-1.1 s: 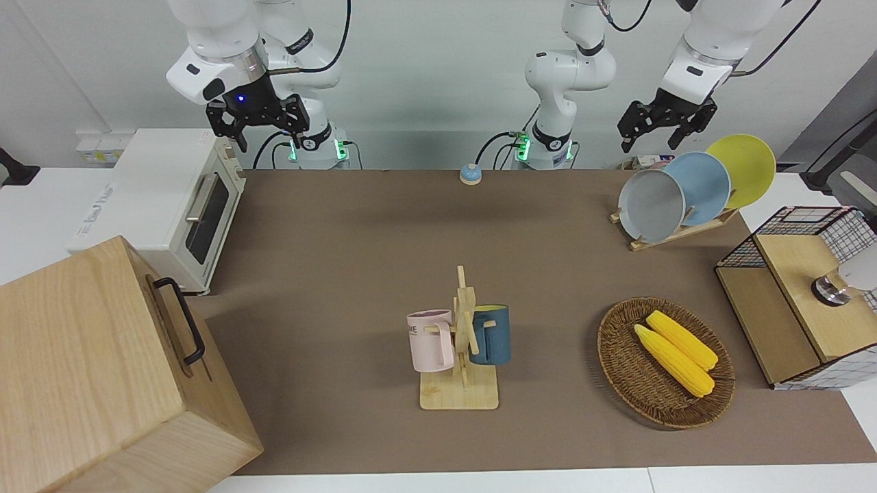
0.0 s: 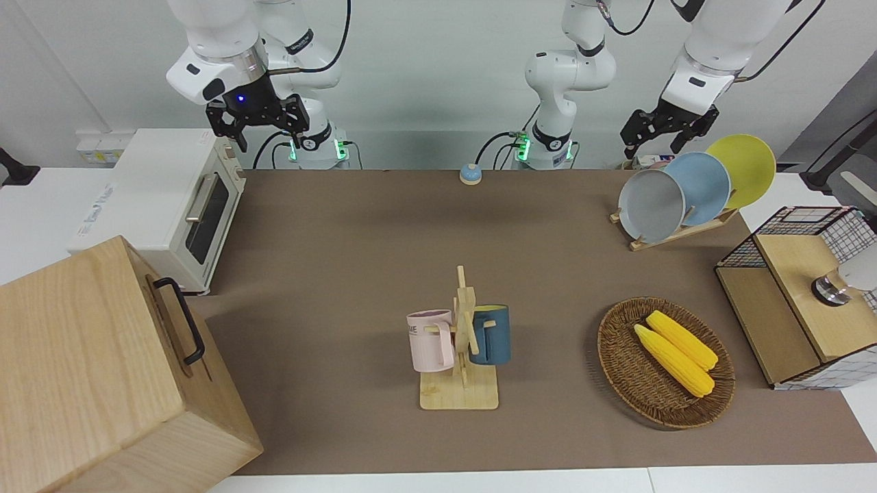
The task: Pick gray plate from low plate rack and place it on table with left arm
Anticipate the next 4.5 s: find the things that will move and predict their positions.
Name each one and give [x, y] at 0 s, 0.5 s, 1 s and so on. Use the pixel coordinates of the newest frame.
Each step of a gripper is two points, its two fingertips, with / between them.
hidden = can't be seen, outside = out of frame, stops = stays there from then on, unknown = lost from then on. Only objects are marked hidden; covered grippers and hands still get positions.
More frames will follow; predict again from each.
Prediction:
gray plate: [651, 205] [651, 205] [651, 205] [651, 205] [651, 205] [652, 205] [655, 201] [640, 201] [600, 217] [567, 230]
right gripper: [629, 157]/[674, 152] [649, 170]/[697, 158] [659, 183]/[706, 169] [658, 188]/[699, 174] [660, 192]/[682, 184] [663, 192]/[671, 188] [666, 181]/[672, 179] [655, 177]/[660, 179] [617, 193]/[622, 197] [586, 207]/[592, 211]

